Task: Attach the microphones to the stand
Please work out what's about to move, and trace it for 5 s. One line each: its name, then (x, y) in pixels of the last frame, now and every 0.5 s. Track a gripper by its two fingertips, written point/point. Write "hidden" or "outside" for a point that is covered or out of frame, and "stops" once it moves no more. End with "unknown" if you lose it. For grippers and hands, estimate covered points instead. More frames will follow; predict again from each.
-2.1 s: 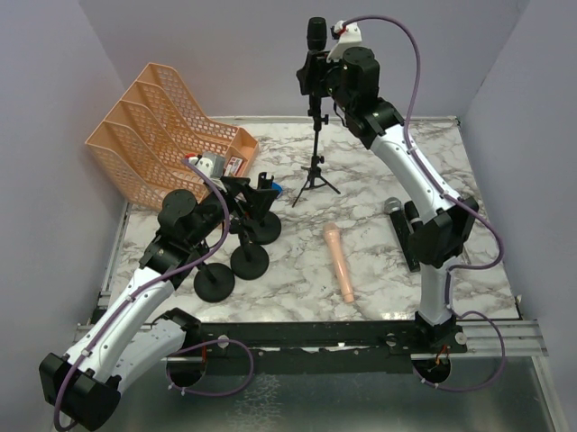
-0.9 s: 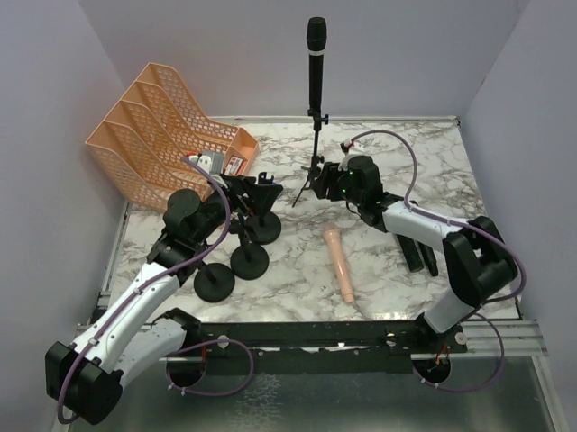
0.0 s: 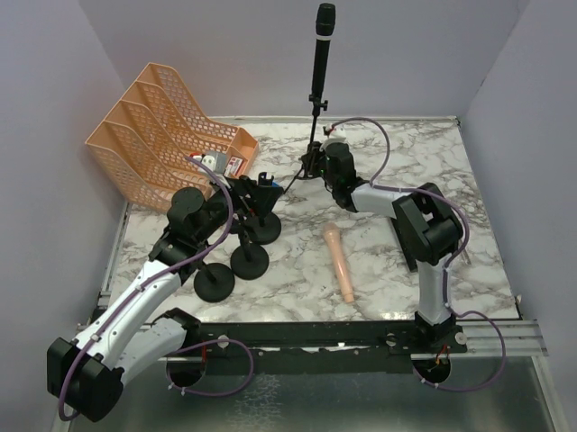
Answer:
black microphone with white band: (322, 52) (306, 44) stops
black tripod stand: (311, 149) (302, 142) stops
robot's left gripper: (257, 181)/(282, 187) (257, 183)/(282, 188) (255, 182)/(281, 188) (248, 178)/(276, 185) (243, 179)/(270, 186) (241, 180)/(268, 187) stops
robot's right gripper: (303, 157)/(311, 157) (297, 151)/(303, 150) (292, 151)/(301, 148) (292, 138)/(310, 135) (271, 176)/(285, 177) (258, 181)/(272, 188) (257, 180)/(266, 187) (279, 162)/(287, 167) (286, 159)/(301, 167) (259, 175)/(274, 185) (265, 174)/(272, 180)

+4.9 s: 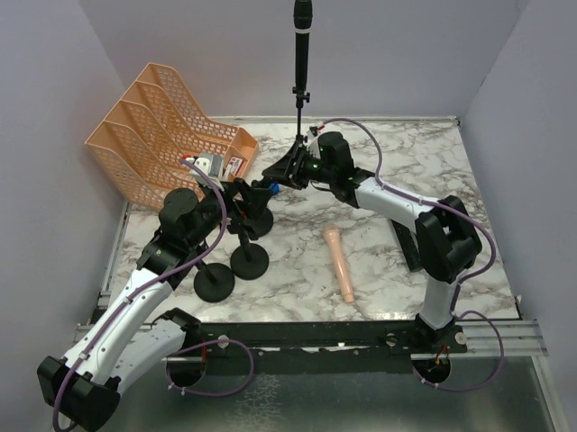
peach microphone: (339, 262) (339, 262) (339, 262) (339, 262) (339, 262) (339, 262) (339, 261) (338, 248) (325, 198) (310, 179) (303, 172)
round-base stand with ring clip: (259, 210) (266, 210) (302, 200) (315, 201) stops
robot's left gripper: (243, 183)/(272, 190) (243, 185)/(271, 191) (244, 186)/(272, 191) (246, 186)/(274, 191) (246, 183)/(275, 189) (246, 181)/(274, 187) (244, 181)/(273, 187) (247, 181)/(275, 189) (264, 178)/(286, 193) (288, 192)/(303, 214) (294, 197)/(301, 209)
robot's right gripper: (264, 175)/(270, 180) (275, 173)/(283, 178) (314, 165)/(321, 170) (325, 159)/(344, 171) (342, 179)/(368, 182) (333, 241)/(358, 237) (332, 258)/(348, 255) (332, 247)/(341, 245) (315, 197)/(322, 193) (300, 168)/(304, 162) (292, 174)/(294, 168)

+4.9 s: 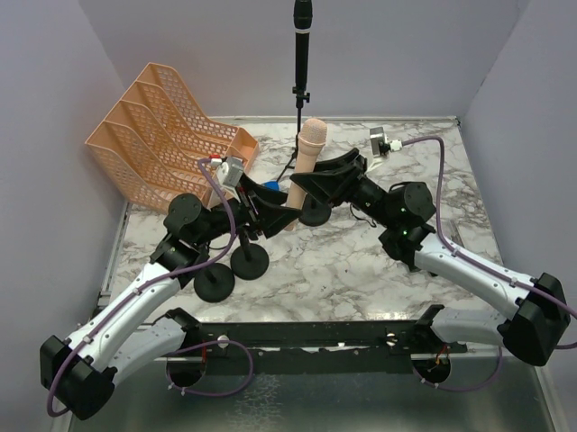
peach microphone: (303, 171) (302, 174) (301, 177) (302, 179) (322, 165) (352, 152) (378, 140) (369, 137) (364, 139) (361, 142) (364, 145)
robot's left gripper: (291, 195)/(301, 209) (298, 201)/(304, 214) (301, 207)/(304, 215) (300, 209)/(303, 218) (298, 198)/(307, 220) (304, 167)/(322, 185) (318, 162)/(329, 180) (314, 171)/(319, 182) (317, 178)/(319, 183) stops
robot's right gripper: (292, 174)/(294, 168) (289, 177)/(290, 171) (288, 175)/(294, 164) (291, 172)/(294, 165) (305, 156)/(311, 152) (358, 134)/(369, 137) (375, 126)/(386, 130) (363, 121)/(373, 124) (358, 125)/(368, 127) (355, 128)/(365, 130) (357, 133)/(366, 134)

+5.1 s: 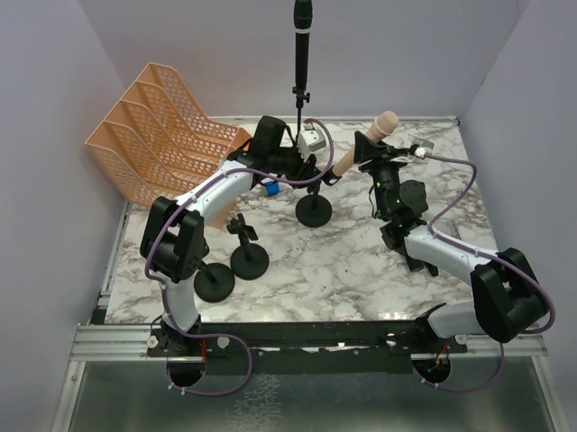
peach microphone: (364, 145) (363, 146) (358, 145) (355, 146) (353, 148) (352, 149) (351, 150) (350, 151) (350, 153) stops
robot's left gripper: (318, 178)/(320, 182) (318, 178)/(320, 182) (319, 176)/(321, 180) (318, 176)/(321, 180) (318, 176)/(320, 180) (318, 176)/(320, 180) (318, 175)/(320, 180) (317, 175)/(320, 179) (317, 175)/(320, 179) (318, 176)/(321, 180) (310, 160)/(320, 175)
robot's right gripper: (357, 133)/(366, 135) (356, 136)/(364, 137) (349, 134)/(359, 135) (345, 138)/(354, 138) (342, 141)/(350, 141) (341, 143)/(349, 144) (340, 145)/(348, 145) (338, 144)/(347, 144) (338, 143)/(347, 143) (325, 165)/(343, 166) (331, 191)/(351, 187)

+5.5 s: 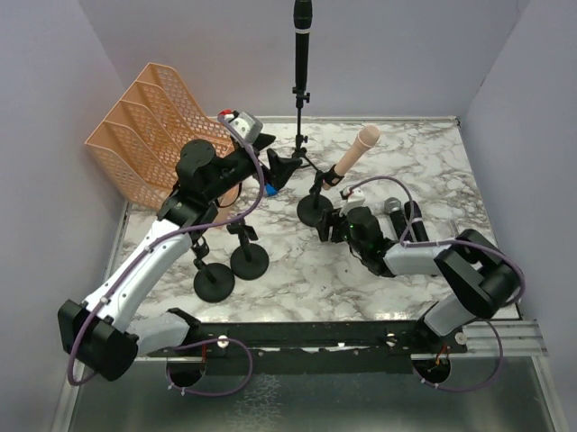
peach microphone: (352, 157) (352, 152) (353, 148) (352, 146) (364, 127) (378, 107) (370, 104) (376, 109) stops
round-base stand with ring clip: (316, 200) (315, 197) (315, 194) (318, 191) (333, 176) (344, 153) (339, 155) stops
robot's left gripper: (276, 137)/(301, 158) (248, 146)/(277, 165) (252, 157)/(280, 174) (256, 160)/(283, 177) (256, 161)/(283, 178) (258, 161)/(284, 177) (258, 161)/(285, 178) (257, 163)/(284, 179) (254, 164)/(281, 182) (250, 164)/(277, 181) (248, 165)/(276, 181)
robot's right gripper: (315, 223)/(334, 219) (306, 202)/(321, 200) (313, 191)/(317, 191) (316, 190)/(319, 190) (336, 171)/(339, 170) (343, 153)/(346, 153) (336, 155)/(339, 155) (335, 158)/(346, 157) (332, 161)/(352, 159) (283, 214)/(299, 203) (248, 249)/(258, 235)

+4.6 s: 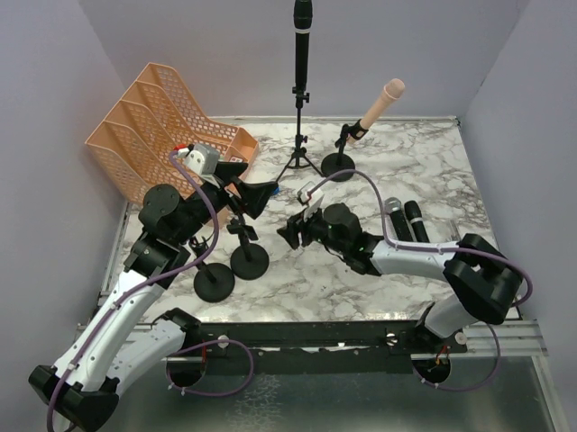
round-base stand with spring clamp: (248, 251) (248, 251) (248, 250) (269, 246) (317, 220) (316, 221) (314, 220) (310, 219) (310, 219) (311, 222) (316, 229)
robot's left gripper: (249, 164)/(277, 181) (248, 165)/(275, 182) (246, 166)/(274, 182) (246, 167)/(274, 183) (270, 187)/(296, 195) (308, 214)/(325, 227) (318, 222)/(324, 228) (318, 224)/(321, 225) (319, 223)/(321, 225) (320, 226)/(322, 228) (325, 234)/(326, 237)
robot's right gripper: (278, 228)/(292, 216) (242, 250)/(252, 235) (238, 238)/(241, 234) (264, 229)/(268, 225) (322, 199)/(326, 198) (328, 198)/(332, 197) (320, 198)/(324, 197) (316, 195)/(327, 194) (312, 194)/(318, 194) (312, 197)/(315, 197) (318, 208)/(320, 201)

